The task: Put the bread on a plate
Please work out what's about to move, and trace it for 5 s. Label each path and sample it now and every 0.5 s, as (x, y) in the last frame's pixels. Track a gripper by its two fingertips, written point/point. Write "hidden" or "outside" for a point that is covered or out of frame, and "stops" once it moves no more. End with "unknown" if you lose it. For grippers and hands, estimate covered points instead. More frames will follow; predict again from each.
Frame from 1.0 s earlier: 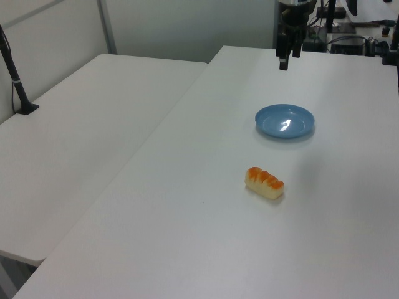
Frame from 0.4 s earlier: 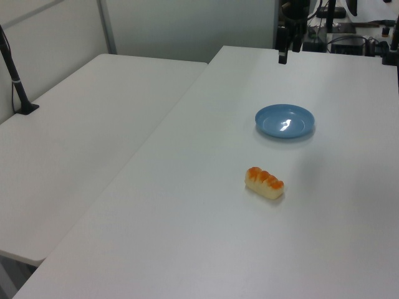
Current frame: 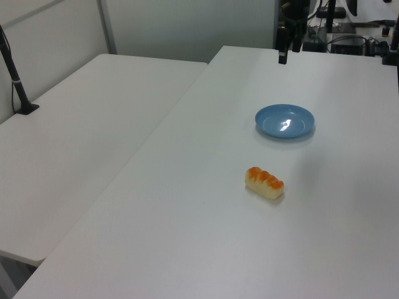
bread roll with orange top: (264, 183) (264, 183) (264, 183) (264, 183) (264, 183) (264, 183) (264, 183) (264, 183) (264, 184) (265, 164) (270, 127)
gripper: (295, 54)/(283, 65) (295, 54)/(282, 66) (294, 56)/(282, 67) (292, 70)/(281, 81) (282, 102)/(269, 115) (275, 134)/(260, 148) (274, 168)/(258, 185) (274, 176)/(259, 195) (272, 183)/(263, 195) (268, 177)/(263, 183) (275, 128)/(270, 133)

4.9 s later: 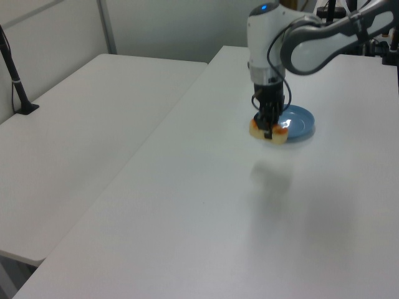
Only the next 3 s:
bread roll with orange top: (269, 130) (277, 107) (277, 112) (277, 119) stops
gripper: (274, 133)/(269, 139) (284, 104)/(279, 109) (281, 114)/(275, 121) (284, 109)/(273, 122) (288, 85)/(275, 98) (302, 48)/(288, 60) (307, 40)/(295, 50)

